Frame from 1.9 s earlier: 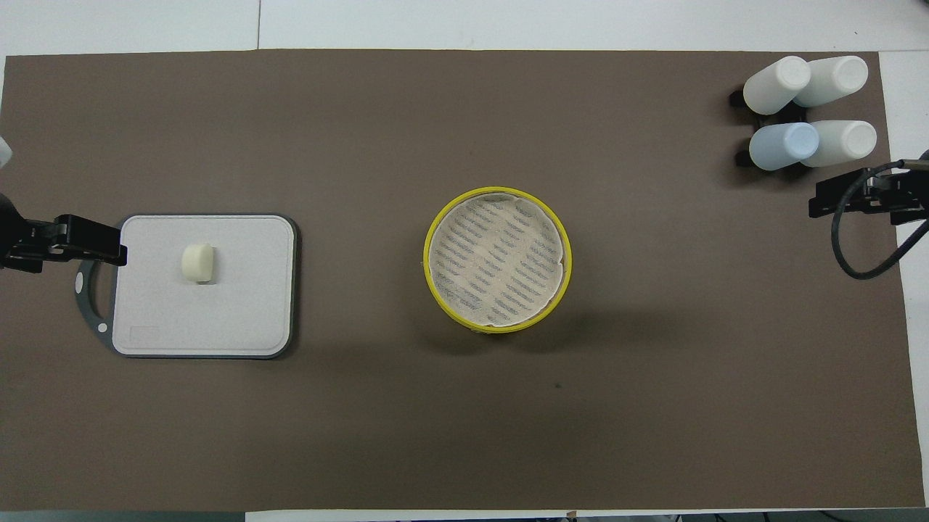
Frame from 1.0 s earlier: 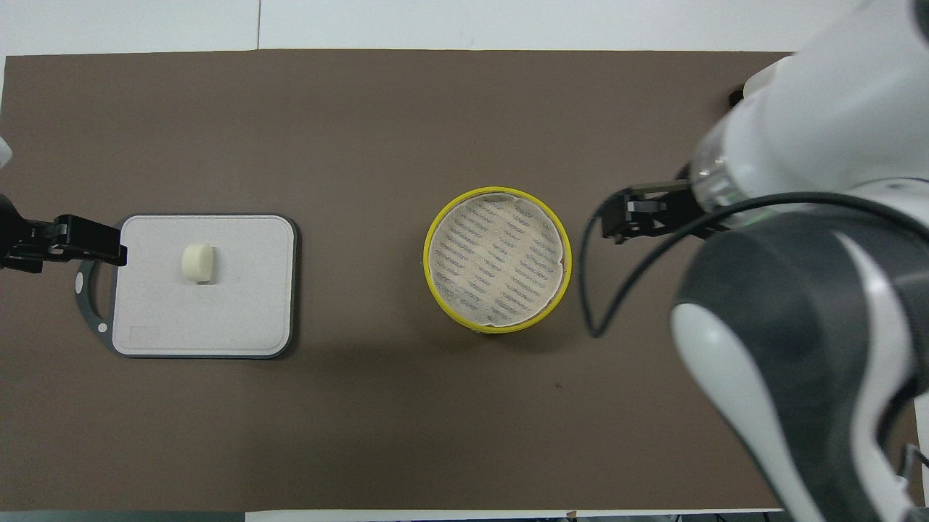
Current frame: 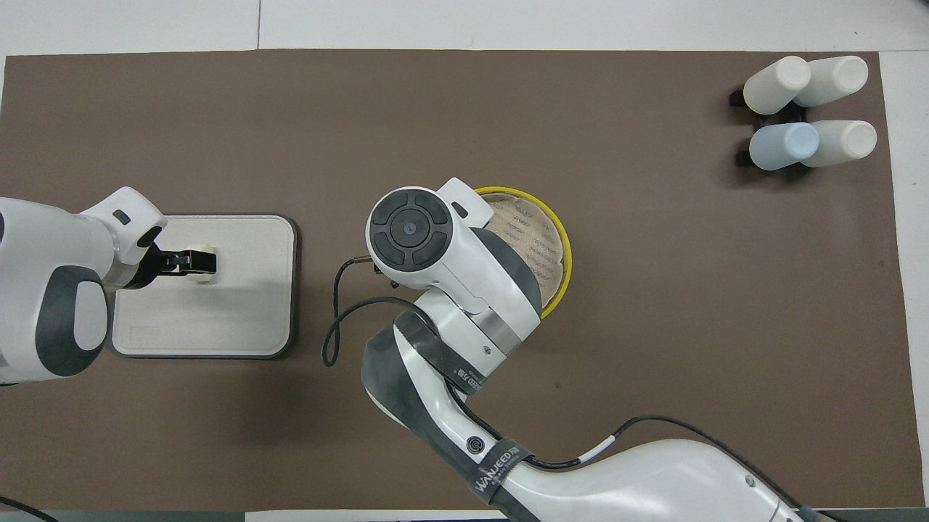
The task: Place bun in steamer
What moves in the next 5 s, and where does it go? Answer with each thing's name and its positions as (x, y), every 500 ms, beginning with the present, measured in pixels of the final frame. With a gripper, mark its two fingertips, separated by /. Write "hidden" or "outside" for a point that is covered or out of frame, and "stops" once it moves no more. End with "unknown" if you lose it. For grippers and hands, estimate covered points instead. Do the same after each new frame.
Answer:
small white bun: (199, 262) (199, 262) (199, 263) (201, 259) (269, 233) (404, 225) hidden hidden (478, 262) hidden hidden
yellow-rimmed steamer lid: (498, 260) (498, 260) (499, 261) (511, 268) hidden (791, 210) (779, 217) (771, 214) (689, 211) (521, 257) (498, 246)
robot's left gripper: (210, 265)/(155, 270) (229, 262)/(178, 265) (224, 260)/(184, 261) (207, 260)/(201, 260) (247, 205)/(238, 206) (446, 227)/(438, 230) (489, 257)/(479, 260) (498, 247)/(460, 258) (381, 212)/(319, 235) (167, 222)/(92, 237) (157, 231)/(82, 243)
robot's right gripper: (462, 262)/(405, 265) (453, 271)/(420, 273) (447, 277)/(419, 279) (448, 269)/(442, 269) (643, 206)/(637, 208) (734, 241)/(728, 243) (721, 246)/(716, 249) (717, 246)/(712, 249) (611, 232)/(606, 235) (444, 277)/(439, 278) (430, 260)/(425, 262)

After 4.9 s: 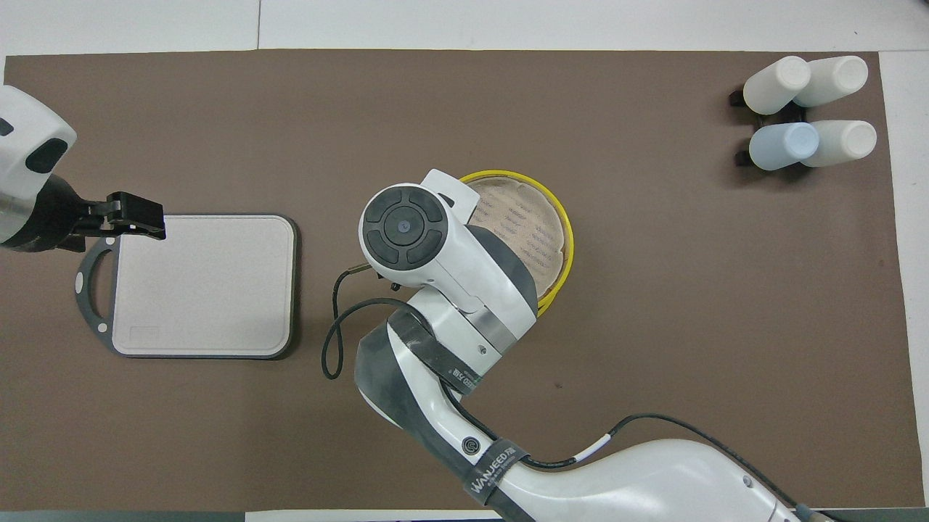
robot's left gripper: (157, 229)/(82, 242) (148, 237)/(72, 249) (144, 246)/(68, 258) (139, 253)/(62, 263) (135, 250)/(58, 260) (129, 245)/(51, 255) stops
robot's right gripper: (430, 260)/(425, 262) (432, 266)/(427, 267) (432, 268)/(426, 269) (435, 268)/(423, 270) (481, 236)/(434, 240) (668, 200)/(598, 194) (792, 235)/(714, 233) (841, 249)/(764, 248) (852, 229)/(775, 227) (852, 227)/(775, 224) (871, 224)/(794, 221)

